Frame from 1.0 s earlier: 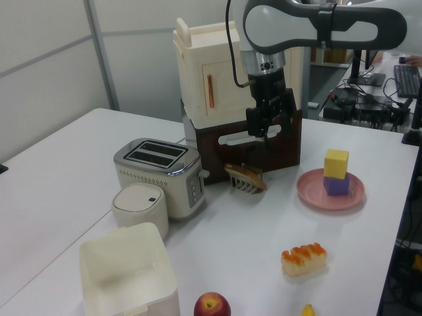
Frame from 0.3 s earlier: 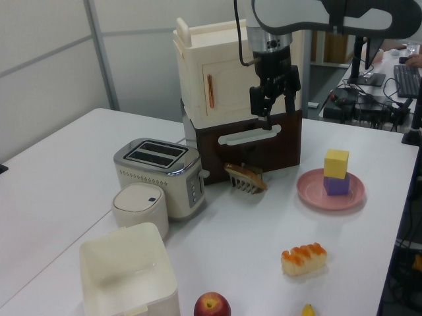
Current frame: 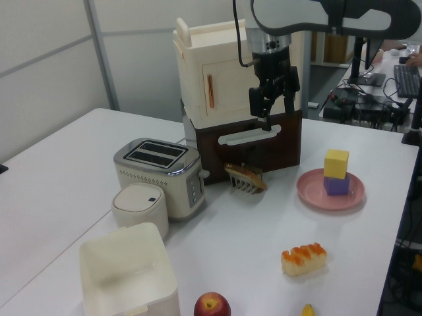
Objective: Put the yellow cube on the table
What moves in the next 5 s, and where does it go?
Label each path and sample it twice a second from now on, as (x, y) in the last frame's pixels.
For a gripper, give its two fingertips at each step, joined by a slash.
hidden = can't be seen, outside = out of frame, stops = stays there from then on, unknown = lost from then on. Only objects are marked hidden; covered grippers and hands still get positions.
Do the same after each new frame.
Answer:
gripper: (289, 114)/(268, 130) (289, 121)/(268, 138) (290, 129)/(269, 147) (285, 139)/(265, 156) (284, 138)/(264, 156) (293, 127)/(273, 142) (317, 107)/(299, 121) (330, 100)/(315, 113) (336, 118)/(323, 131) (344, 134)/(334, 149) (341, 149)/(332, 164)

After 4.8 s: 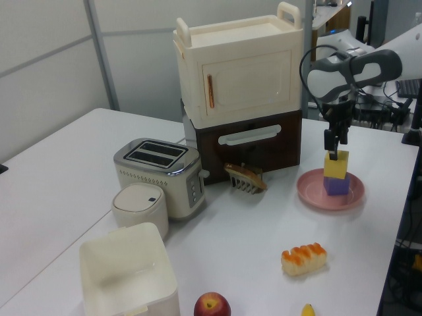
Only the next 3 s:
yellow cube: (336, 164) (336, 164) (302, 179) (267, 204) (243, 253) stops
gripper: (344, 144)/(335, 159) (339, 154)/(331, 169) (321, 157)/(316, 166) (266, 195)/(257, 207) (245, 239)/(226, 262) (238, 225)/(217, 249) (262, 160)/(240, 180)

